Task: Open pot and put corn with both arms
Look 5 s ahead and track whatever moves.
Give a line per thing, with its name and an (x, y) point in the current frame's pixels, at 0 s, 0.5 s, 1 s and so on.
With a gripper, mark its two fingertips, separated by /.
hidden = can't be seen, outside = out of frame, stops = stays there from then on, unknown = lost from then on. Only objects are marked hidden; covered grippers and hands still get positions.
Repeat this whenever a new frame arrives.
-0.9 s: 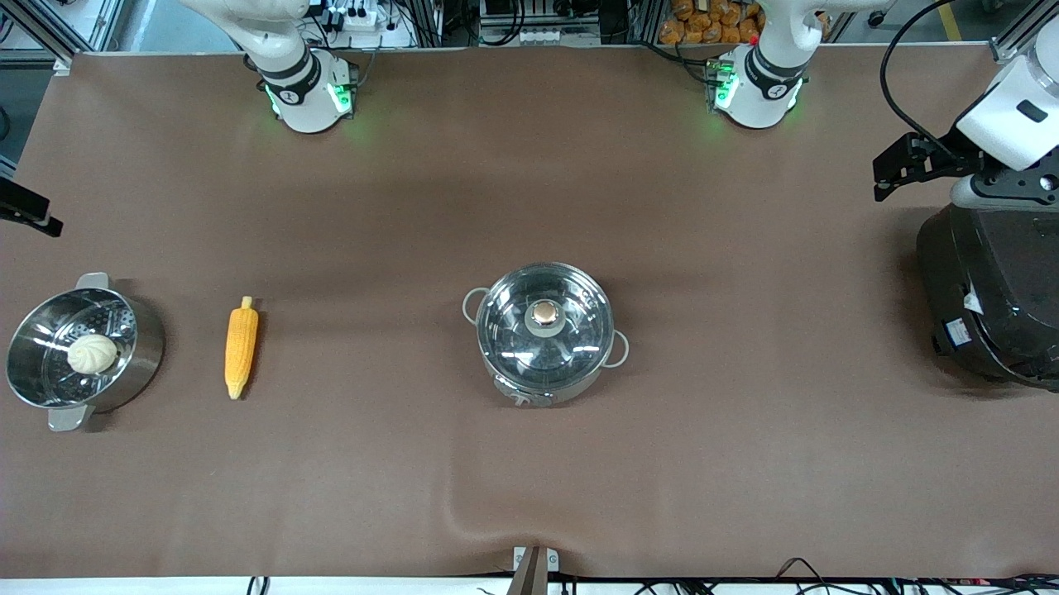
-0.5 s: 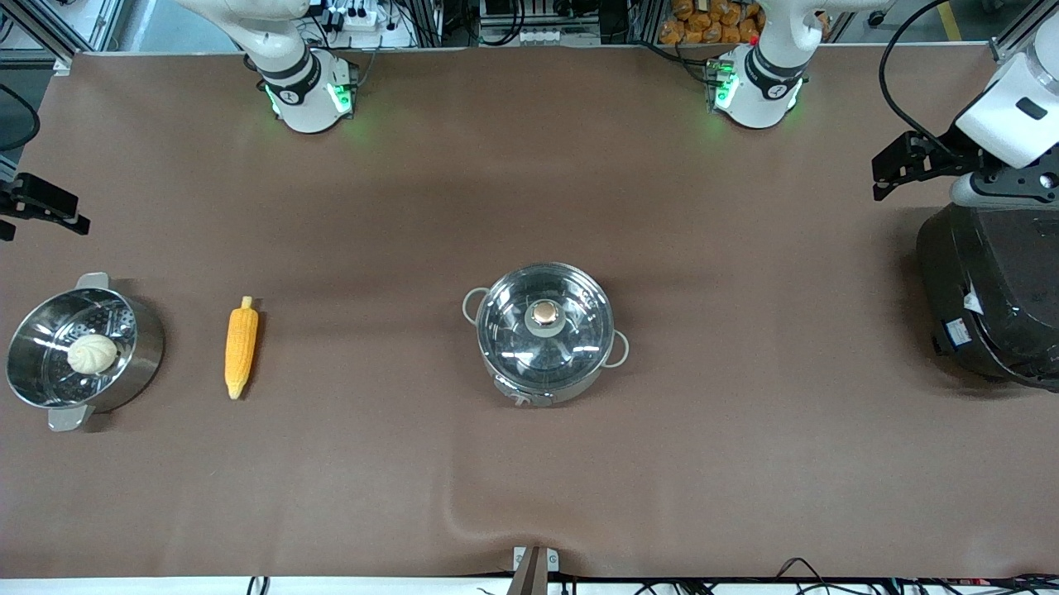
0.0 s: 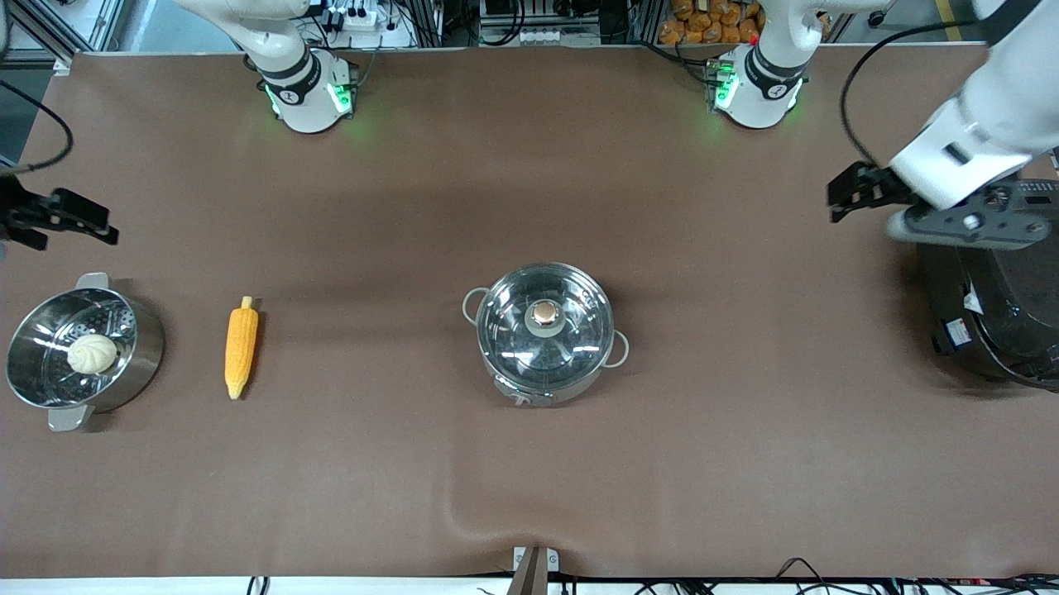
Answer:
yellow corn cob: (242, 347) (242, 347) (242, 347) (242, 347) (242, 347) (247, 348) (323, 335) (510, 309) (530, 321) (544, 329) (544, 329)
glass pot lid with knob: (544, 322) (544, 322) (544, 322) (544, 322) (544, 322) (552, 335) (711, 388) (750, 398) (741, 405) stops
robot's left gripper: (835, 218)/(906, 225) (668, 279)/(729, 289) (526, 302)/(578, 310) (518, 307)/(567, 313) (528, 314)/(554, 315) (533, 317)/(561, 318) (700, 384)/(727, 373) (745, 401)/(768, 390) (732, 409)/(757, 398) (747, 418)/(792, 397) (818, 331)/(879, 315)
robot's right gripper: (49, 245)/(115, 240) (135, 283)/(188, 286) (189, 306)/(235, 310) (212, 329)/(254, 330) (232, 343)/(263, 343) (240, 345)/(257, 343) (314, 331)/(334, 329) (499, 301)/(518, 302) (542, 314)/(563, 317) (516, 316)/(560, 325) (344, 342)/(395, 355)

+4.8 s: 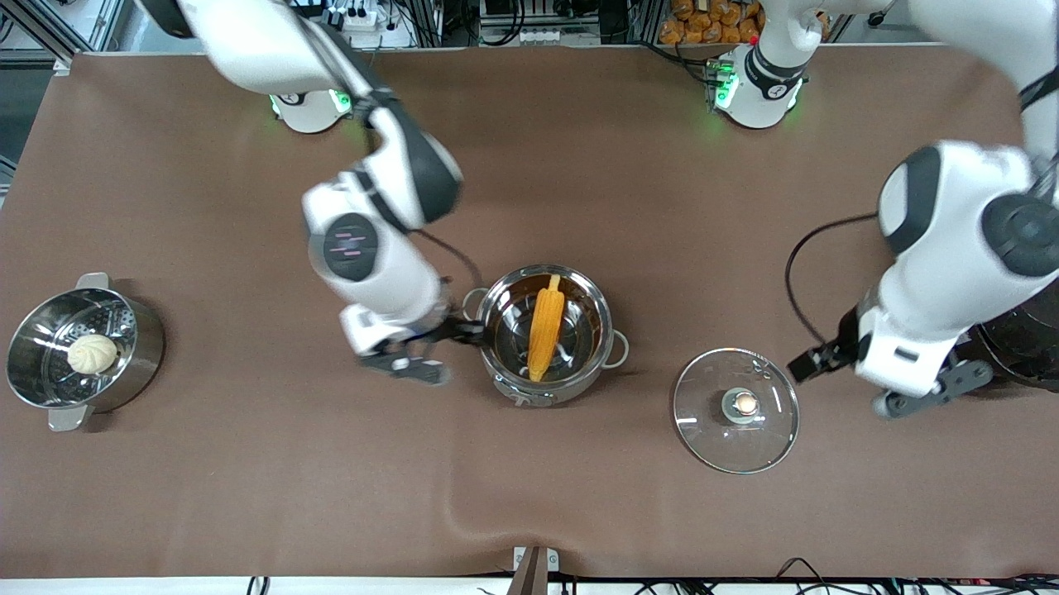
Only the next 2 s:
robot's left gripper: (798, 376)/(852, 356) (841, 264)/(911, 257) (870, 201)/(947, 204) (854, 182)/(929, 189) (852, 182)/(926, 188)
robot's right gripper: (431, 335)/(481, 346) (202, 324)/(261, 330) (83, 276)/(151, 283) (54, 246)/(122, 250) (56, 217)/(122, 222)

